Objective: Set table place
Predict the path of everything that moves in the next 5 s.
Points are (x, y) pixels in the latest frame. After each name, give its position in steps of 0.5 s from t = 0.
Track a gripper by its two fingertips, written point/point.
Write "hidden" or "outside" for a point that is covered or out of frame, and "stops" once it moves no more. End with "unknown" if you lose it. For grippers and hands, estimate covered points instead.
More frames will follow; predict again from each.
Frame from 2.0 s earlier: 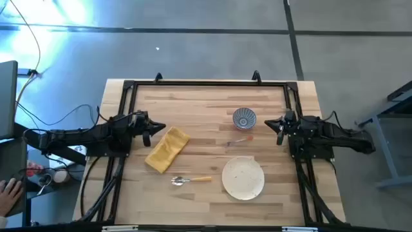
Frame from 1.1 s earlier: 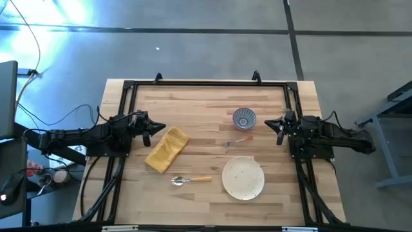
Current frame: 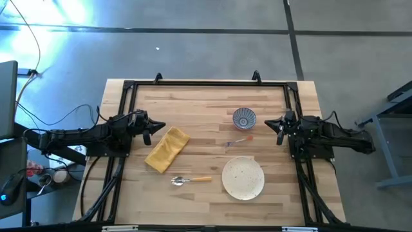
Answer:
white speckled plate: (243, 179) (243, 179) (243, 179) (243, 179) (243, 179) (243, 179) (243, 179) (234, 167) (230, 161) (226, 156) (223, 151)
robot's left gripper: (166, 125)/(166, 125) (165, 122)/(165, 122) (163, 117)/(163, 117) (178, 127)/(178, 127) (174, 126)/(174, 126) (170, 120)/(170, 120) stops
robot's right gripper: (264, 122)/(264, 122) (264, 122)/(264, 122) (264, 121)/(264, 121) (265, 115)/(265, 115) (255, 128)/(255, 128) (250, 167)/(250, 167) (244, 185)/(244, 185) (232, 173)/(232, 173) (215, 153)/(215, 153) (220, 151)/(220, 151) (226, 152)/(226, 152)

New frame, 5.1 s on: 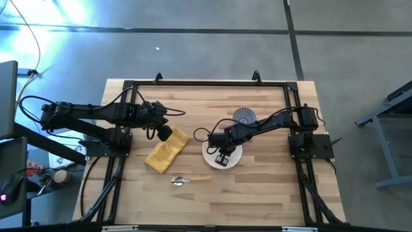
blue striped bowl: (244, 119) (244, 119) (244, 119) (244, 119) (244, 119) (244, 119) (244, 119) (236, 117) (229, 122) (223, 134) (218, 146)
robot's right gripper: (223, 152)/(223, 152) (230, 149)/(230, 149) (226, 151)/(226, 151) (218, 146)/(218, 146) (247, 113)/(249, 110) (254, 116)/(259, 111) (250, 121)/(254, 118) (248, 117)/(248, 117) (231, 125)/(231, 125) (221, 145)/(221, 145) (225, 142)/(225, 142)

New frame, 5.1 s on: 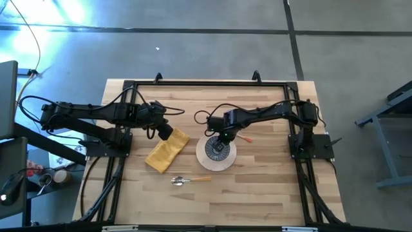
fork with orange handle: (238, 135) (238, 135) (238, 135) (239, 136) (238, 135) (244, 134) (248, 137) (240, 150) stops
robot's left gripper: (167, 121)/(167, 121) (168, 121)/(168, 121) (168, 121)/(168, 121) (168, 122)/(168, 122) (168, 121)/(168, 121) (168, 121)/(168, 121) (167, 119)/(167, 119) (167, 120)/(167, 120) (167, 120)/(167, 120) (167, 121)/(167, 121) (172, 134)/(172, 134)
robot's right gripper: (224, 142)/(224, 142) (222, 142)/(222, 142) (225, 136)/(228, 132) (234, 138)/(237, 134) (237, 138)/(239, 134) (240, 136)/(240, 136) (250, 137)/(250, 137) (240, 152)/(240, 152) (241, 151)/(242, 151) (240, 150)/(243, 150) (242, 140)/(245, 139)

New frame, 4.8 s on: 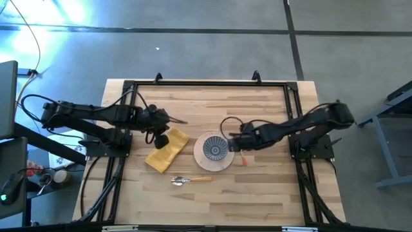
robot's left gripper: (169, 129)/(169, 129) (175, 135)/(175, 135) (175, 134)/(175, 134) (175, 134)/(175, 134) (175, 134)/(175, 134) (174, 133)/(174, 133) (174, 133)/(174, 133) (174, 133)/(174, 133) (174, 152)/(174, 154) (185, 171)/(183, 179) (190, 176)/(188, 184)
robot's right gripper: (238, 144)/(241, 144) (248, 153)/(248, 153) (244, 166)/(244, 166) (243, 163)/(243, 163) (235, 137)/(235, 137) (227, 134)/(227, 134) (230, 136)/(230, 136) (232, 136)/(232, 136) (232, 134)/(232, 134) (241, 136)/(241, 136) (247, 141)/(247, 141)

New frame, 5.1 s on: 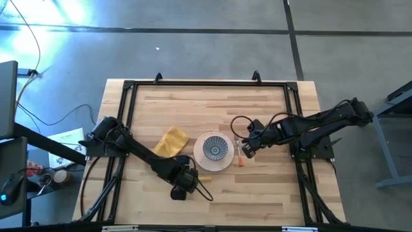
spoon with wooden handle: (191, 180) (191, 180) (191, 179) (201, 149) (208, 143) (209, 141) (209, 141) (215, 135) (226, 129) (235, 127) (236, 126)
robot's left gripper: (187, 175)/(186, 183) (187, 179)/(187, 184) (185, 175)/(185, 175) (193, 146)/(193, 146) (200, 145)/(200, 145) (199, 139)/(199, 139) (200, 145)/(200, 145) (201, 138)/(201, 138) (222, 133)/(222, 133) (228, 129)/(228, 129) (229, 132)/(229, 132)
robot's right gripper: (248, 142)/(248, 142) (250, 141)/(250, 141) (249, 141)/(249, 141) (233, 141)/(233, 141) (223, 140)/(224, 137) (224, 136)/(225, 131) (231, 143)/(231, 138) (238, 137)/(238, 131) (246, 130)/(249, 125) (237, 130)/(239, 125) (236, 125)/(238, 120)

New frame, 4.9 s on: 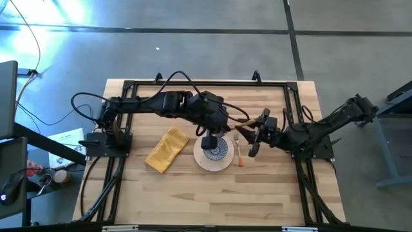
spoon with wooden handle: (236, 127) (236, 123) (233, 123) (223, 139) (221, 141) stops
robot's left gripper: (229, 132)/(229, 132) (228, 131)/(228, 131) (200, 130)/(200, 134) (195, 132)/(195, 134) (195, 133)/(195, 135) (196, 132)/(197, 135) (196, 132)/(197, 135) (196, 132)/(197, 135) (196, 132)/(196, 135) (195, 132)/(195, 134) (184, 141)/(184, 143)
robot's right gripper: (236, 125)/(238, 119) (237, 120)/(237, 120) (233, 117)/(233, 117) (218, 137)/(218, 136) (221, 136)/(221, 136) (220, 139)/(221, 138) (220, 140)/(222, 137) (220, 140)/(224, 137) (218, 139)/(222, 133) (232, 129)/(237, 122) (254, 115)/(255, 115)

